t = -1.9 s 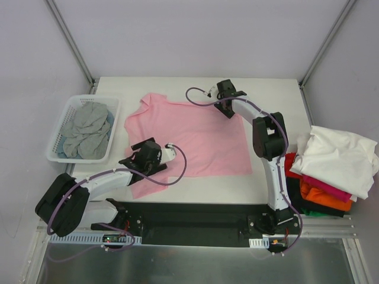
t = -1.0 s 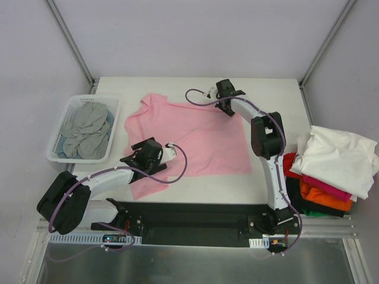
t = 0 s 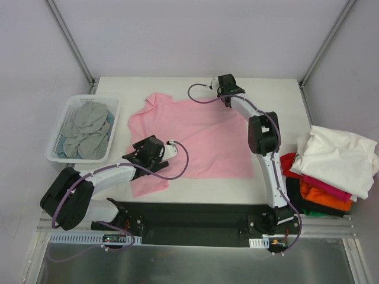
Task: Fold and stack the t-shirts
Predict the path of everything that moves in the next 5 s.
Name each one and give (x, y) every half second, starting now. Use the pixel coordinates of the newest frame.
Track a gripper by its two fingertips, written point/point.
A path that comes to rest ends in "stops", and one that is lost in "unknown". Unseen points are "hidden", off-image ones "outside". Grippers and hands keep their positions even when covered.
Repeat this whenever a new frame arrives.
pink t-shirt: (188, 142) (188, 142) (188, 142) (192, 140) (197, 137) (199, 136) (197, 130) (198, 124) stops
robot's left gripper: (141, 145)/(150, 162) (147, 116)/(160, 132) (141, 107)/(152, 122) (145, 104)/(155, 119) (148, 102)/(156, 118) (152, 99)/(158, 115) (152, 91)/(157, 107) (152, 87)/(158, 102) (157, 84)/(166, 101) (141, 134)/(150, 152) (146, 150)/(155, 168)
robot's right gripper: (238, 99)/(242, 92) (237, 103)/(245, 94) (226, 120)/(235, 108) (230, 120)/(241, 105) (236, 117)/(247, 102) (238, 117)/(249, 102) (239, 113)/(249, 98) (242, 108)/(252, 94) (240, 112)/(252, 96) (252, 152)/(262, 137) (251, 164)/(258, 153)

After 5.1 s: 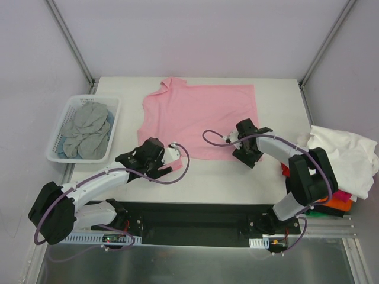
robot's left gripper: (147, 151)/(156, 170) (146, 154)/(155, 172) (146, 154)/(155, 172) (145, 156)/(153, 174) (149, 159)/(158, 177) (148, 162)/(157, 181) (150, 164)/(158, 181) (153, 164)/(161, 179) (148, 166)/(156, 181) (151, 171)/(155, 179) (153, 175)/(153, 175)
robot's right gripper: (252, 166)/(259, 155) (253, 161)/(260, 152) (254, 160)/(259, 154) (254, 158)/(255, 157) (255, 159)/(255, 158) (255, 159)/(255, 158) (255, 159)/(255, 158) (254, 159)/(255, 159) (257, 159)/(257, 158) stops

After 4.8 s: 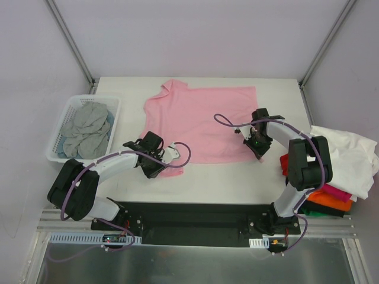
pink t-shirt: (199, 126) (199, 127) (200, 123) (201, 119) (203, 117) stops
robot's left gripper: (153, 174)/(154, 177) (153, 174)/(153, 174) (156, 155)/(157, 155) (153, 141)/(153, 141) (153, 134)/(153, 134) (153, 131)/(153, 131) (153, 131)/(153, 132) (154, 132)/(154, 132) (154, 131)/(155, 131) (154, 131)/(154, 131) (155, 126)/(155, 127)
robot's right gripper: (258, 158)/(258, 157) (259, 157)/(259, 157) (261, 144)/(261, 144) (260, 139)/(260, 139) (261, 133)/(261, 133) (261, 125)/(261, 125) (256, 121)/(256, 121) (257, 119)/(257, 119) (255, 115)/(257, 113) (254, 112)/(260, 106) (254, 116)/(261, 109)

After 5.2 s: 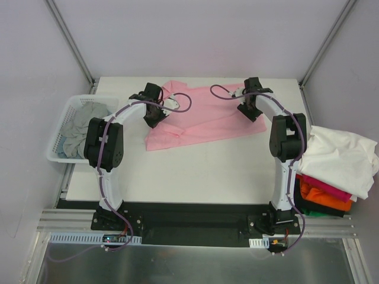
robot's left gripper: (155, 126)/(155, 126) (152, 119)/(152, 119) (151, 110)/(152, 110) (152, 106)/(152, 106) (153, 107)/(153, 108) (151, 105)/(153, 109) (150, 106)/(156, 115) (156, 107)/(165, 120) (161, 107)/(171, 122) (166, 112)/(175, 124) (168, 119)/(173, 127)
robot's right gripper: (254, 120)/(261, 113) (255, 122)/(261, 115) (255, 123)/(261, 116) (255, 123)/(261, 116) (255, 124)/(261, 117) (255, 125)/(262, 118) (256, 125)/(262, 118) (254, 129)/(265, 117) (256, 127)/(270, 114) (260, 127)/(274, 115) (260, 128)/(274, 115)

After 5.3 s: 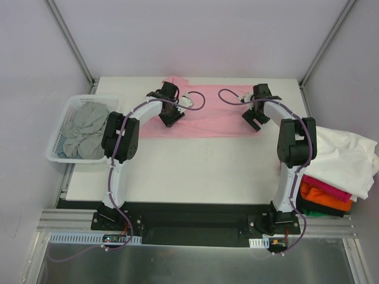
robot's left gripper: (168, 121)/(172, 126) (169, 121)/(171, 125) (171, 118)/(171, 118) (171, 109)/(171, 109) (170, 107)/(171, 109) (169, 102)/(172, 107) (175, 101)/(178, 106) (176, 103)/(179, 109) (154, 97)/(164, 109) (150, 107)/(161, 121) (147, 111)/(158, 125)
robot's right gripper: (260, 128)/(273, 115) (260, 128)/(273, 115) (260, 128)/(273, 116) (259, 128)/(273, 116) (259, 128)/(273, 116) (259, 128)/(273, 116) (259, 130)/(272, 117) (259, 131)/(273, 118) (255, 124)/(270, 112) (247, 124)/(260, 112) (247, 126)/(259, 113)

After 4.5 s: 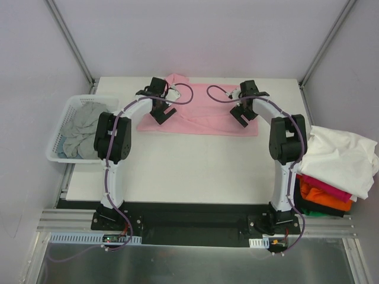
pink t-shirt: (199, 108) (199, 113) (200, 125) (199, 143) (196, 151) stops
robot's left gripper: (150, 107)/(161, 121) (147, 111)/(158, 125) (148, 126)/(159, 141) (146, 146)/(156, 163) (143, 150)/(154, 167) (153, 112)/(165, 128) (156, 101)/(167, 115) (158, 100)/(168, 113) (159, 107)/(166, 117) (161, 113)/(163, 115) (161, 113)/(163, 115)
robot's right gripper: (247, 124)/(260, 112) (247, 126)/(259, 113) (252, 144)/(264, 130) (253, 164)/(264, 149) (251, 161)/(263, 145) (247, 127)/(261, 114) (244, 124)/(257, 111) (243, 125)/(257, 112) (243, 125)/(257, 112) (244, 124)/(257, 111) (248, 123)/(261, 112)

